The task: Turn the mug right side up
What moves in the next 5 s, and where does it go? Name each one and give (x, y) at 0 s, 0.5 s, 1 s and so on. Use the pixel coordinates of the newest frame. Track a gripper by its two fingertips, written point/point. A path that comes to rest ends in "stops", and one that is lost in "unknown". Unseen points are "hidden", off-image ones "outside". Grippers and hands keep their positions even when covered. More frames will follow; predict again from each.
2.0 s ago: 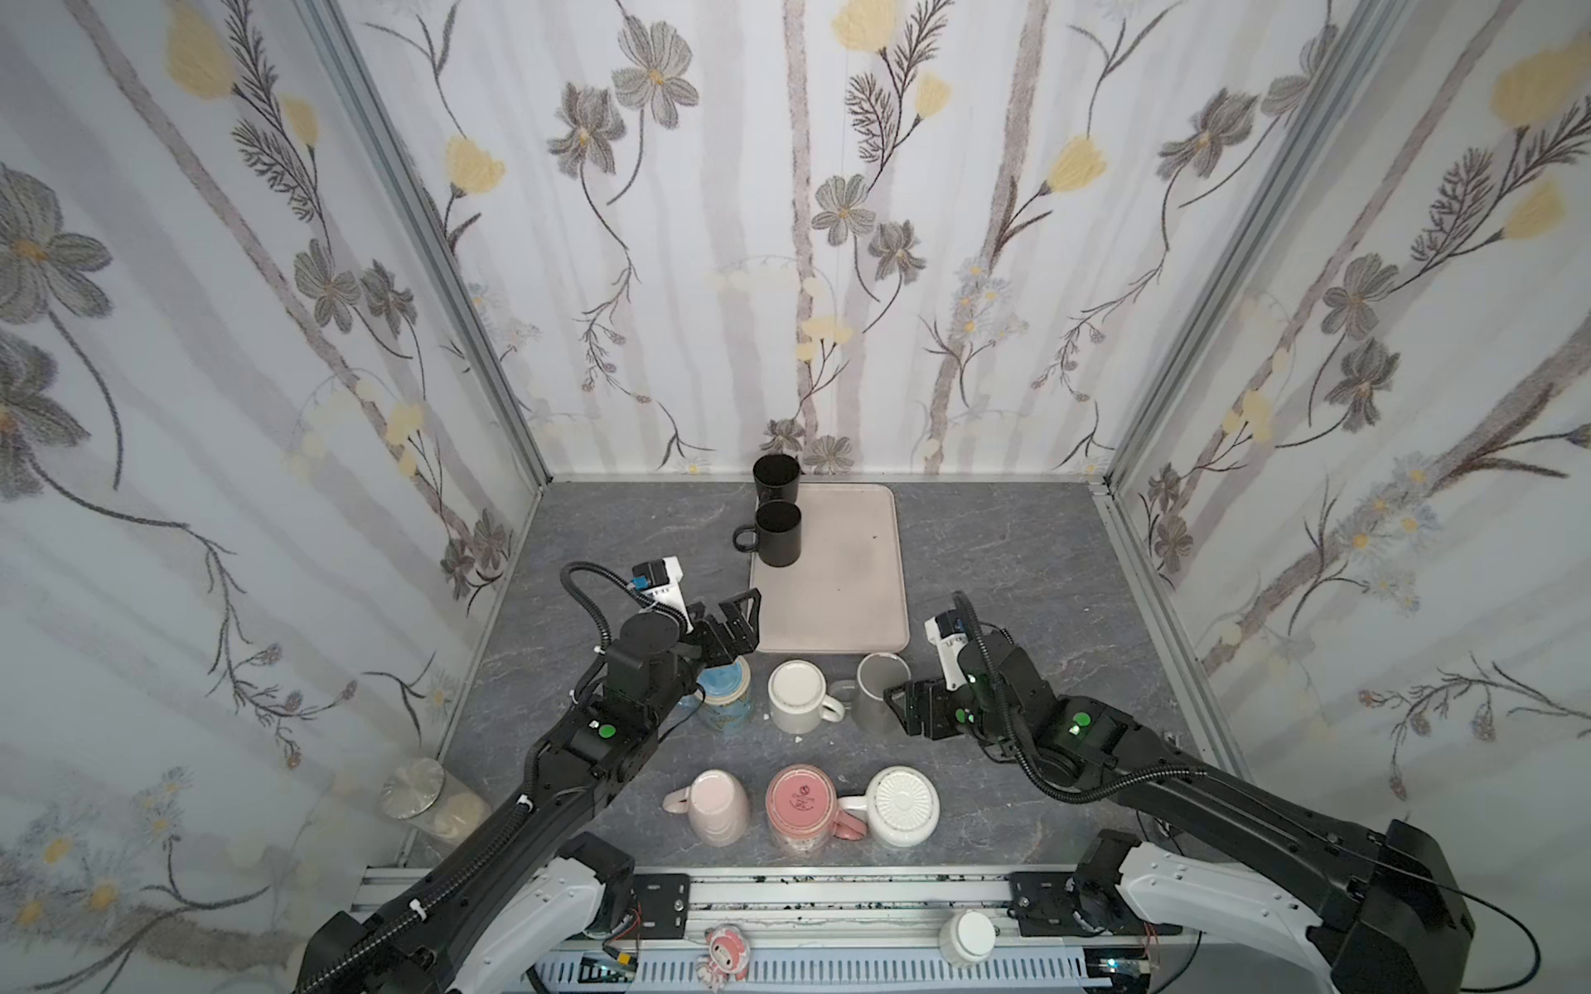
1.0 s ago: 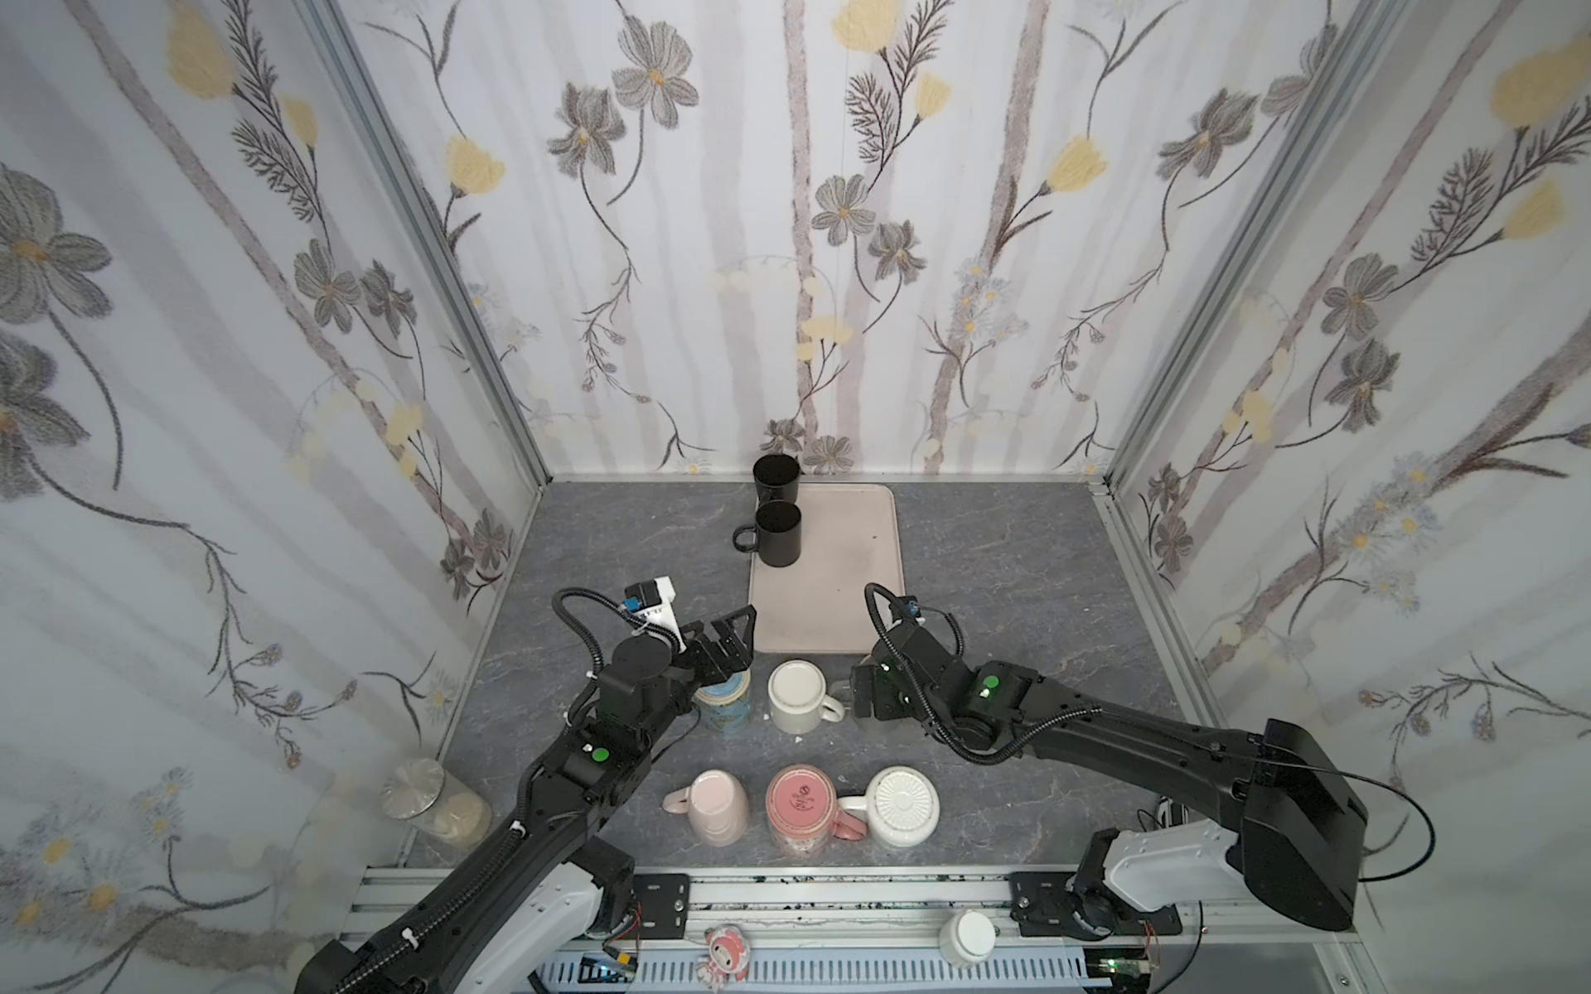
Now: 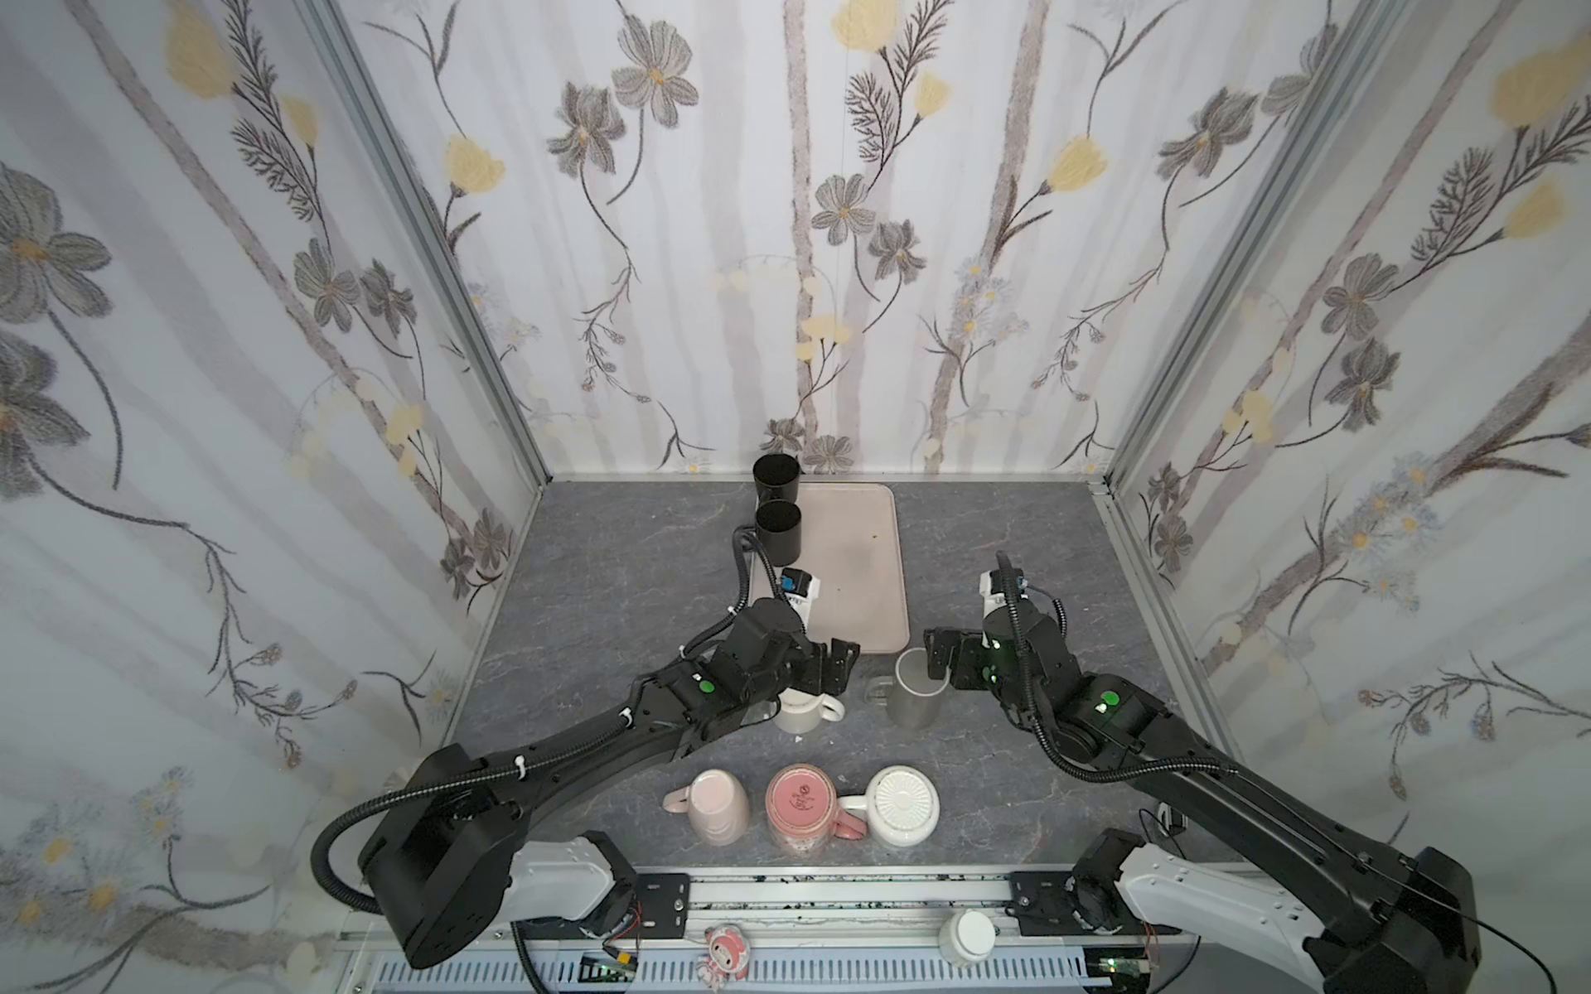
gray mug: (917, 686) (920, 687) (923, 688) (925, 688) (927, 688) (925, 680) (927, 649) (880, 585) (816, 552) (783, 531) (778, 525)
left gripper: (833, 644)/(860, 646) (856, 661)/(881, 672) (879, 678)/(902, 698) (891, 687)/(912, 709) (886, 684)/(904, 700) (893, 685)/(904, 696) (897, 670)/(907, 676) (854, 616)/(864, 617) (797, 590)/(809, 592) (772, 575)/(782, 577) (770, 568)/(780, 570)
right gripper: (927, 651)/(930, 631) (933, 653)/(933, 631) (939, 655)/(936, 631) (942, 657)/(937, 631) (942, 658)/(937, 631) (944, 659)/(939, 633) (959, 655)/(952, 624) (940, 616)/(973, 613) (889, 604)/(917, 597) (832, 604)/(841, 586) (803, 586)/(807, 572)

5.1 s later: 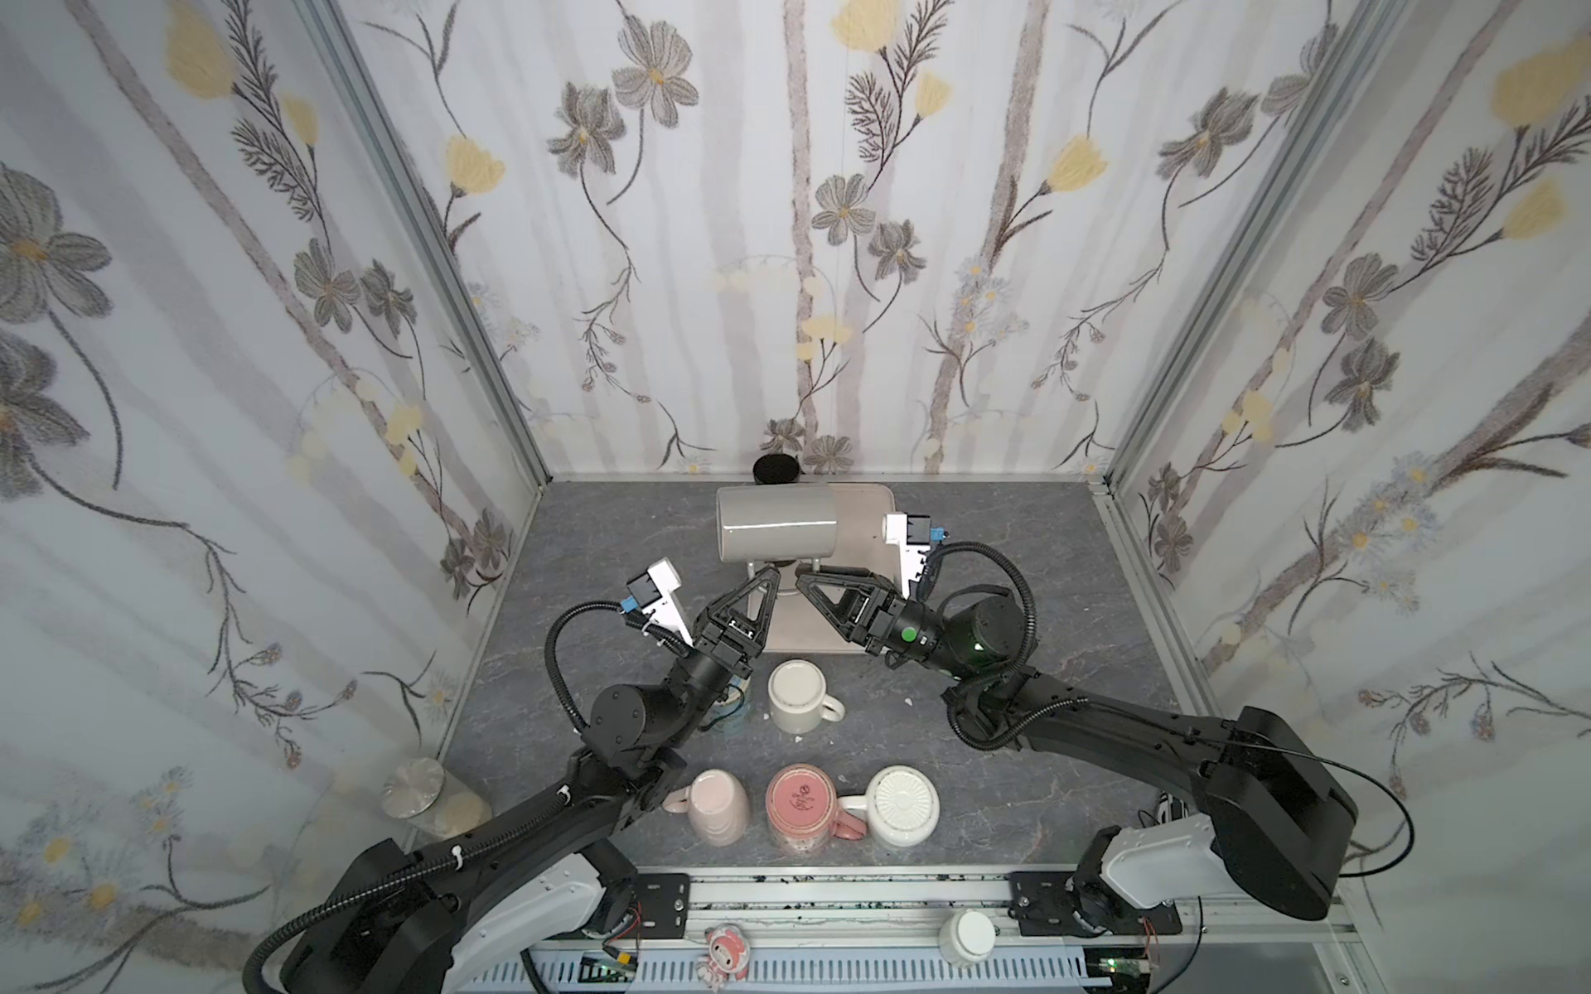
gray mug: (778, 524) (776, 527) (818, 533) (855, 537) (878, 522) (878, 495) stops
left gripper: (771, 567)/(781, 569) (771, 569)/(781, 572) (752, 574)/(771, 579) (731, 584)/(761, 586) (711, 596)/(753, 596) (711, 599)/(756, 599) (713, 599)/(758, 599) stops
right gripper: (798, 581)/(803, 569) (798, 577)/(803, 569) (832, 577)/(839, 569) (863, 574)/(870, 567) (880, 547)/(887, 542) (875, 507)/(885, 502) (873, 498)/(883, 493) (871, 493)/(883, 490) (866, 489)/(885, 487) (864, 492)/(892, 488) (875, 544)/(905, 539)

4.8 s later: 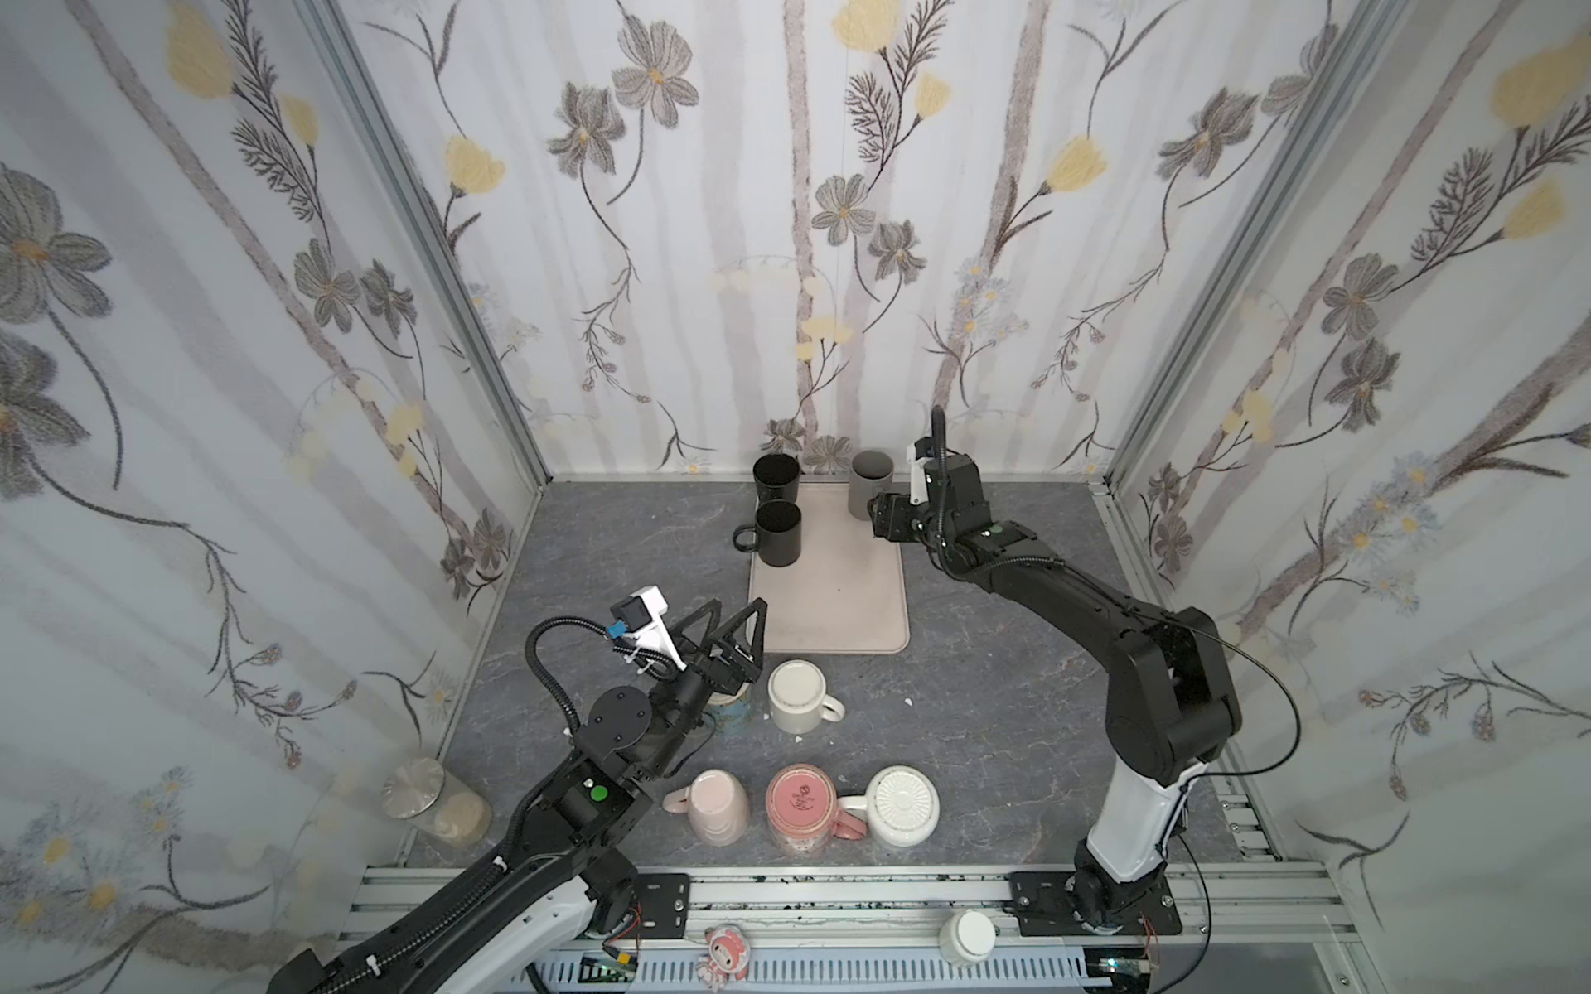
white mug: (897, 808) (897, 808) (897, 808) (897, 806) (906, 781) (912, 764) (914, 761) (915, 760) (912, 747) (906, 729) (905, 723)
left gripper: (718, 601)/(763, 601) (728, 604)/(776, 604) (731, 611)/(781, 609) (731, 615)/(779, 612) (737, 616)/(787, 615) (777, 621)/(832, 628) (819, 650)/(871, 662) (824, 657)/(873, 669) (828, 664)/(876, 680) (854, 688)/(891, 709) (870, 712)/(896, 735)
right gripper: (870, 502)/(900, 497) (883, 606)/(912, 601) (873, 736)/(905, 718) (880, 803)/(905, 775) (887, 800)/(912, 772) (897, 756)/(926, 738) (921, 739)/(945, 722) (934, 792)/(951, 768) (936, 785)/(950, 758) (945, 740)/(960, 715) (949, 718)/(967, 695)

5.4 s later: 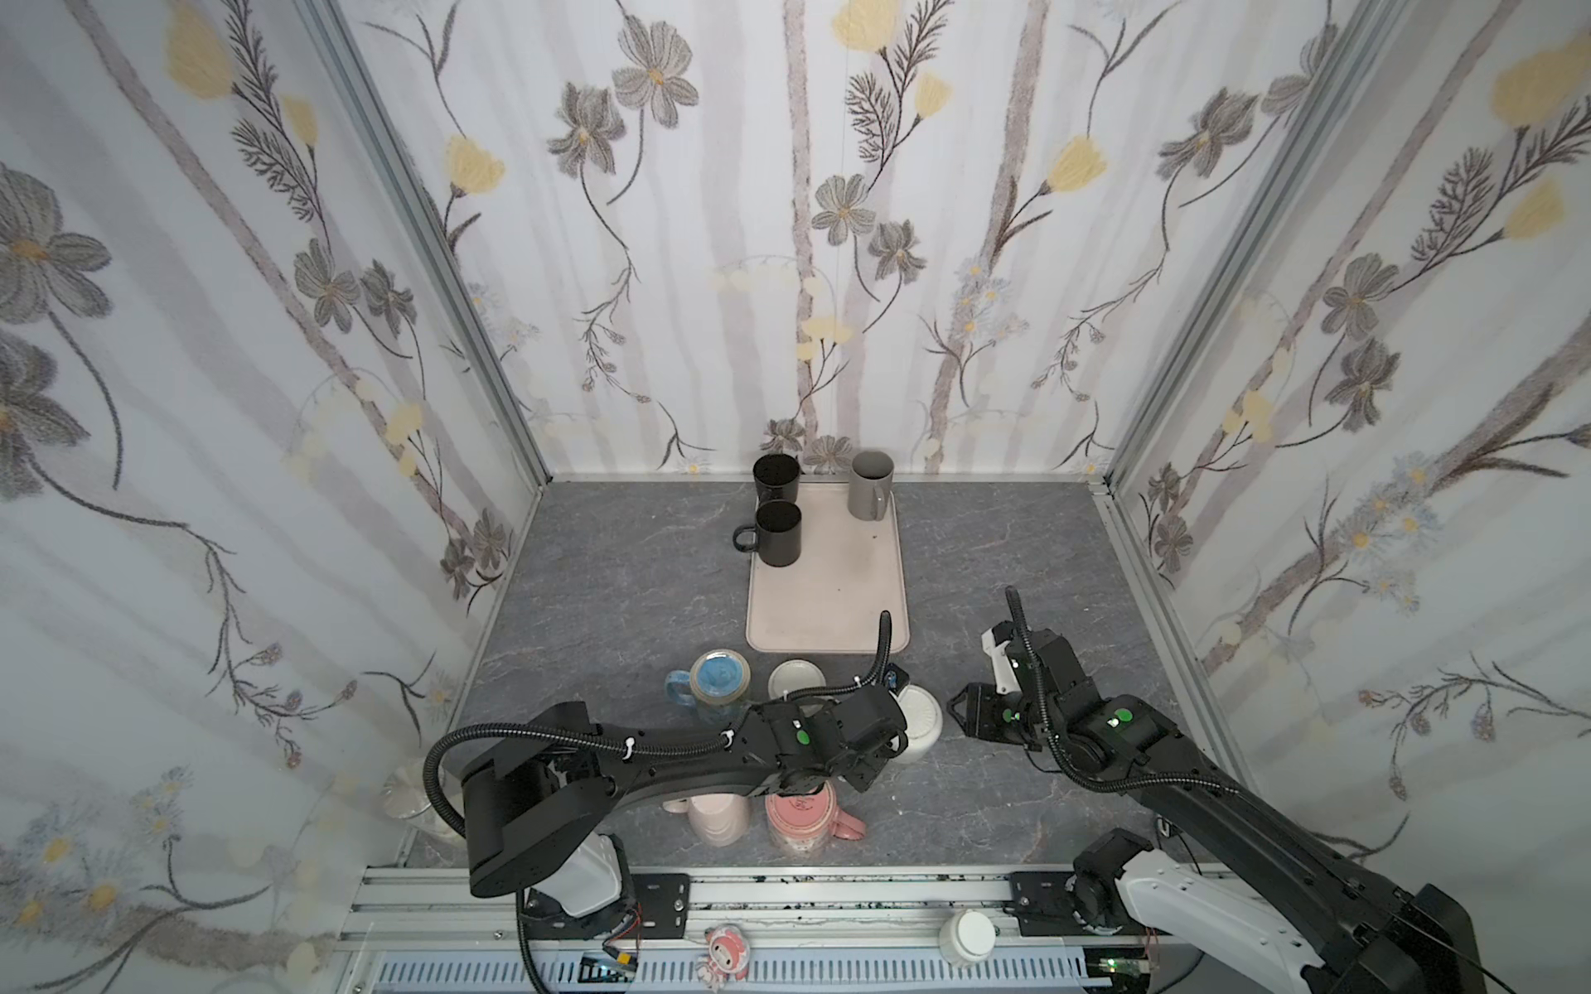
white mug: (905, 723) (902, 718) (897, 708) (876, 656) (827, 586) (821, 567) (829, 558) (831, 556) (850, 543) (869, 539) (875, 536)
left gripper: (875, 728)/(895, 753) (883, 736)/(895, 748) (875, 730)/(886, 739) (849, 689)/(859, 692) (801, 632)/(811, 634) (796, 615)/(806, 619) (802, 608)/(814, 613) (792, 603)/(811, 612) (755, 591)/(798, 614) (729, 600)/(774, 615) (720, 607)/(765, 619)
right gripper: (947, 708)/(970, 688) (947, 706)/(970, 688) (949, 697)/(975, 681) (945, 665)/(977, 662) (897, 631)/(923, 623) (861, 617)/(882, 606) (833, 606)/(853, 596) (832, 603)/(840, 595) (856, 585)/(864, 578) (878, 566)/(886, 559) (872, 553)/(882, 548)

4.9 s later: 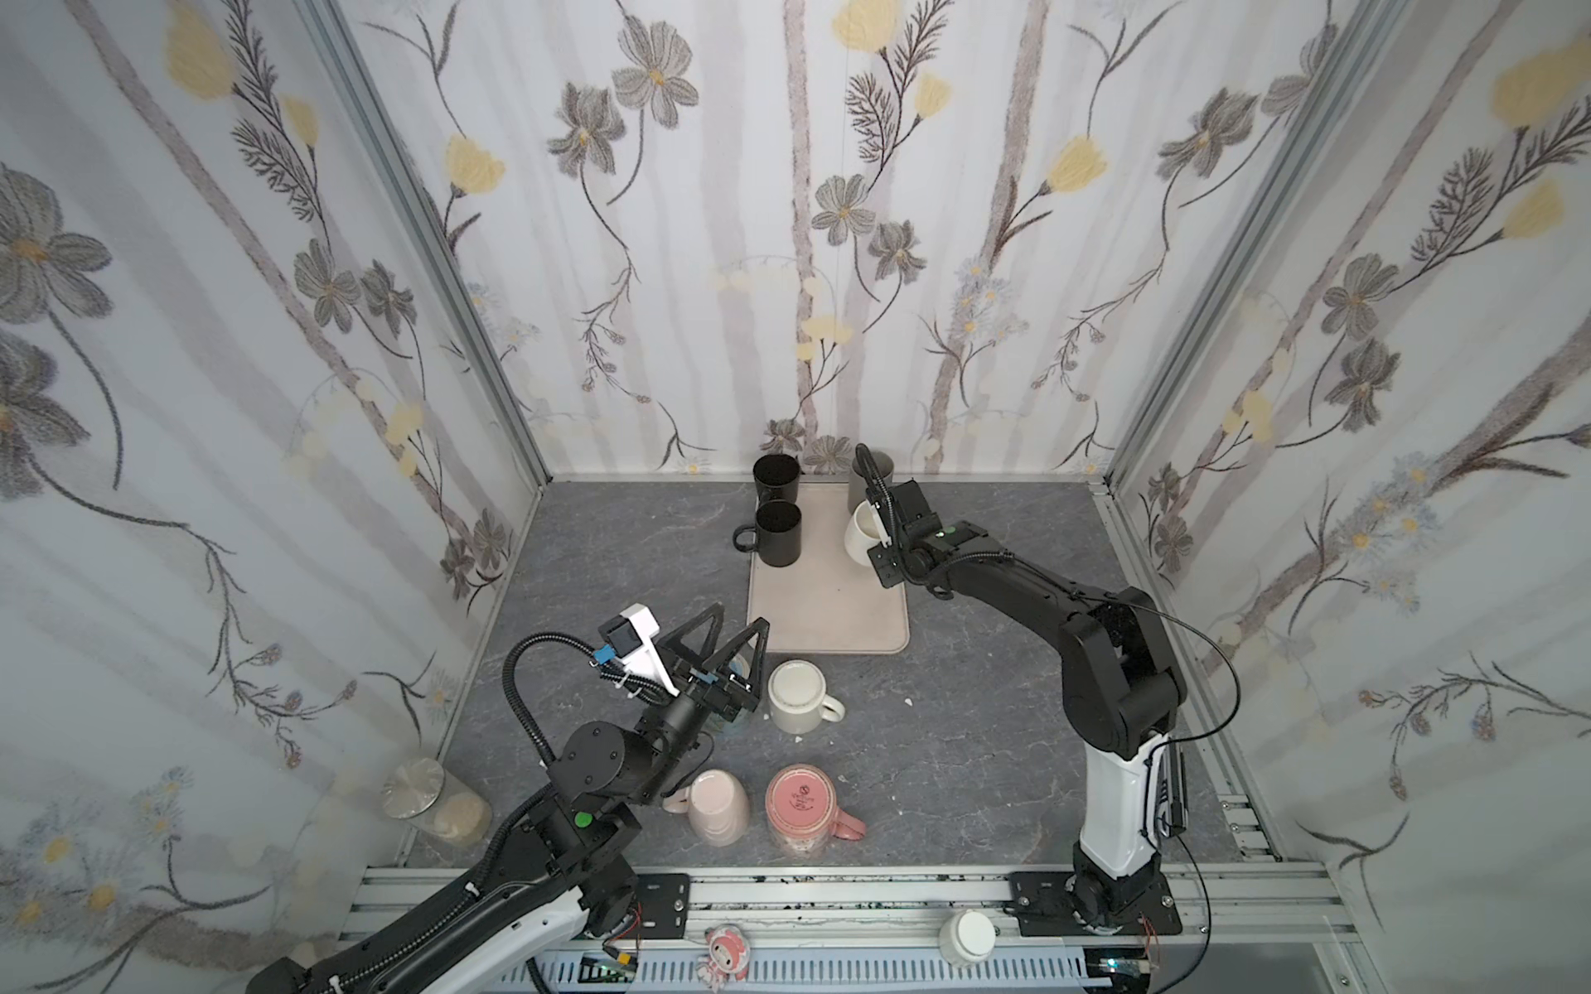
left gripper: (721, 606)/(766, 619) (716, 609)/(763, 619) (720, 609)/(767, 621) (723, 611)/(770, 623) (722, 611)/(770, 624) (720, 611)/(767, 624) (717, 611)/(765, 623) (716, 613)/(764, 623) (713, 619)/(762, 629) (702, 630)/(750, 638) (696, 639)/(743, 644)
right gripper: (873, 554)/(883, 549) (868, 549)/(878, 544) (868, 549)/(882, 542) (876, 553)/(892, 540) (893, 546)/(910, 531) (887, 547)/(909, 534) (870, 547)/(897, 538) (873, 545)/(900, 538) (873, 584)/(902, 576) (838, 677)/(865, 660) (826, 726)/(845, 701)

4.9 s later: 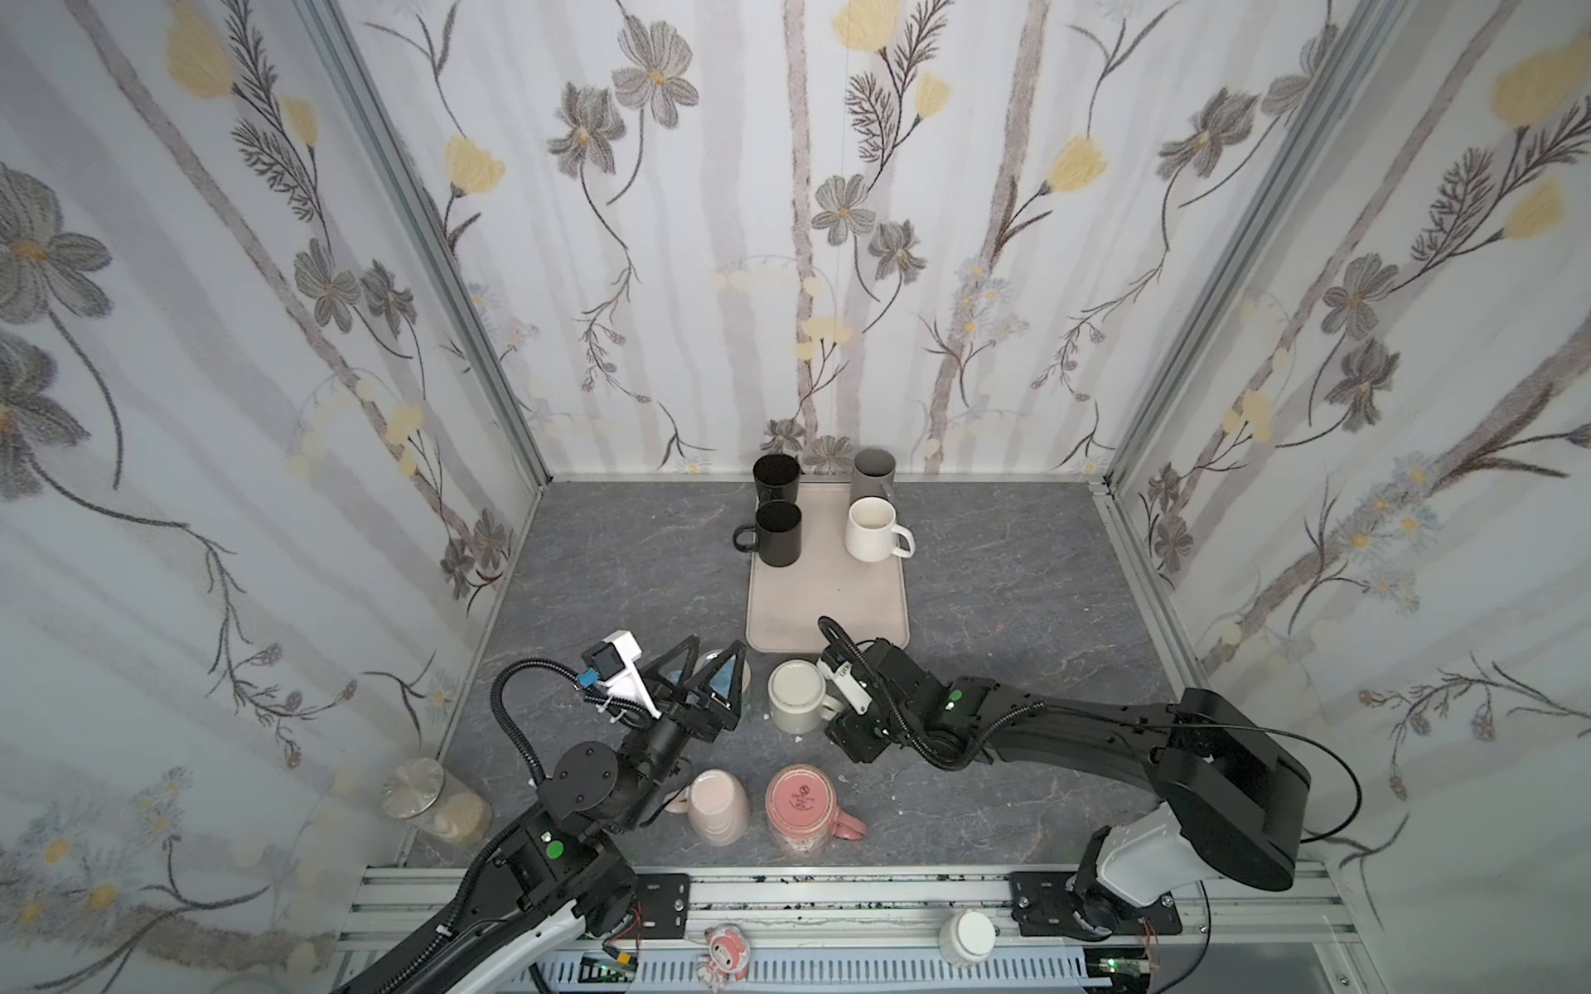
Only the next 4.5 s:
white mug with red interior: (798, 698) (798, 698) (805, 691) (828, 645) (839, 574) (828, 562) (812, 555) stops
left gripper: (696, 639)/(743, 644) (696, 641)/(743, 646) (696, 644)/(743, 649) (716, 643)/(765, 649) (763, 635)/(805, 646) (776, 620)/(808, 630) (787, 605)/(808, 614) (794, 595)/(808, 602) stops
right gripper: (828, 728)/(848, 701) (818, 716)/(833, 703) (823, 713)/(830, 703) (842, 677)/(849, 669) (848, 615)/(855, 608) (838, 605)/(845, 597) (825, 600)/(833, 592) (817, 597)/(826, 589) (815, 599)/(828, 589) (849, 599)/(862, 585)

